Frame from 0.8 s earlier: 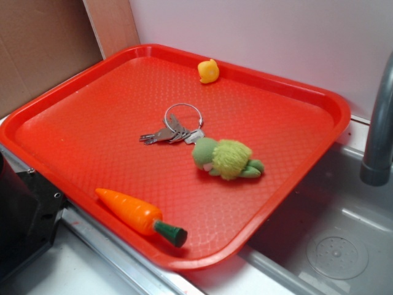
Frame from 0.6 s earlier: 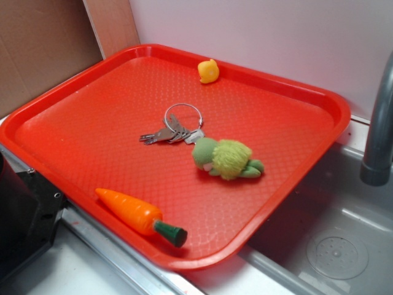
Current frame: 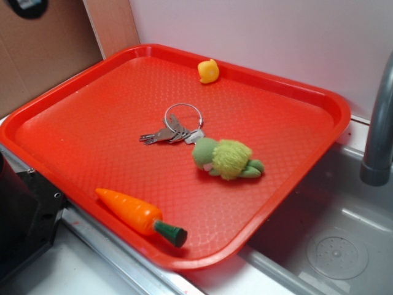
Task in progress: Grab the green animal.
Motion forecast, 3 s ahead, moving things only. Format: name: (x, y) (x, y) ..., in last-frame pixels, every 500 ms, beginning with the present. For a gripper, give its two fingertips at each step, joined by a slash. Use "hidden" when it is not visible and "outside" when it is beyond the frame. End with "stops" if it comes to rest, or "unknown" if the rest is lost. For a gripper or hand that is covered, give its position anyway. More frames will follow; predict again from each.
green plush turtle: (227, 159) (227, 159) (227, 159) (227, 159) (229, 156) (171, 81) (136, 36)
robot's right gripper: outside/(40, 4) (144, 30)/(152, 53) (214, 85)/(216, 118) (227, 136)/(227, 173) (230, 147)/(231, 173) (183, 91)/(192, 109) (99, 17)/(122, 25)

